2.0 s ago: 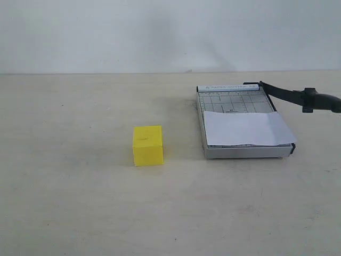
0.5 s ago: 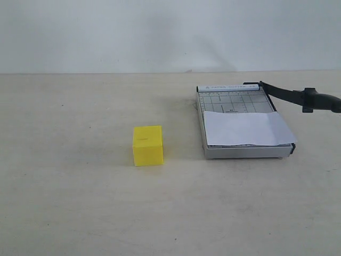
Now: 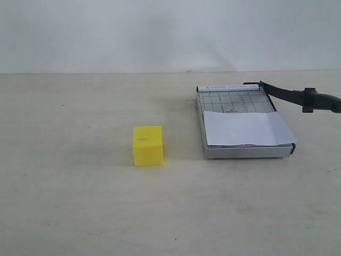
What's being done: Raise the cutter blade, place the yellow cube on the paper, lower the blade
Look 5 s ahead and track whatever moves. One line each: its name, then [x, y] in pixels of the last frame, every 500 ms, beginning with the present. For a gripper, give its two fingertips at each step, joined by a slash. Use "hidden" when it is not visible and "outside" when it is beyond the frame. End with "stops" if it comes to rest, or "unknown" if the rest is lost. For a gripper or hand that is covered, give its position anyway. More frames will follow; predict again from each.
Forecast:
white paper sheet: [248, 129] [248, 129] [248, 129] [248, 129] [248, 129] [248, 129] [248, 129] [249, 128] [251, 128] [254, 128] [264, 130]
left gripper: outside [190, 73]/[192, 76] [241, 82]/[244, 84] [243, 108]/[246, 111] [226, 110]/[228, 112] [226, 115]/[228, 117] [226, 120]/[228, 122] [227, 123]/[229, 125] [230, 122]/[232, 124] [234, 122]/[237, 124] [248, 125]/[250, 127]

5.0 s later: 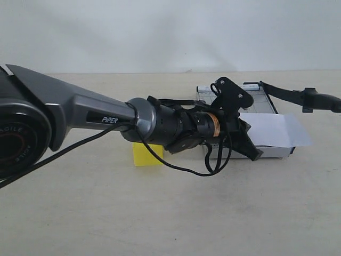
white paper sheet: [264, 130] [265, 130] [265, 130] [265, 130] [269, 130] [273, 130] stops
left gripper: [248, 125]/[250, 127] [249, 113]/[251, 116] [242, 102]/[244, 105] [231, 115]/[233, 117] [233, 117]/[235, 120] [239, 121]/[241, 123] [242, 70]/[245, 74] [204, 36]/[207, 41] [146, 55]/[147, 63] [152, 116]/[155, 121] [151, 102]/[160, 106]

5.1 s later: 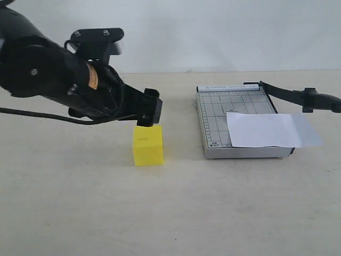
yellow cube: [148, 146] [148, 146] [148, 146] [147, 145] [146, 145] [150, 132] [163, 100] [220, 108] [243, 106] [254, 107] [254, 110]
left gripper: [150, 99]/[161, 103] [136, 108]/[177, 110] [126, 124]/[174, 131] [126, 133]/[169, 139] [128, 138]/[164, 143] [135, 129]/[166, 133] [148, 96]/[180, 102] [205, 102]/[236, 111] [229, 100]/[259, 109] [240, 101]/[270, 109] [240, 105]/[269, 113]

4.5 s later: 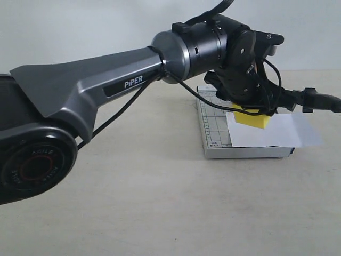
yellow cube: [254, 107] [254, 110] [254, 114] [254, 118] [254, 121] stops
left gripper: [240, 101]/[270, 109] [240, 105]/[269, 113] [240, 108]/[269, 117] [240, 112]/[269, 121] [240, 114]/[269, 123] [237, 113]/[271, 124] [233, 106]/[276, 121] [239, 94]/[284, 110] [274, 68]/[316, 85] [301, 24]/[339, 40] outside

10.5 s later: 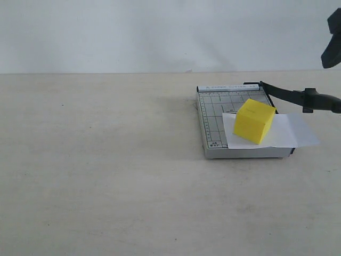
black cutter blade arm: [303, 98] [303, 98] [303, 98] [303, 98] [300, 107] [296, 122] [295, 126] [294, 127] [294, 128] stops
right gripper: [324, 67]/[340, 67] [307, 95]/[340, 95] [309, 107]/[340, 107] [318, 111]/[338, 111] [318, 129]/[334, 128] [313, 155]/[330, 154] [311, 162]/[328, 161] [311, 165]/[327, 163] [310, 165]/[327, 163] [310, 167]/[326, 165] [309, 169]/[326, 167]

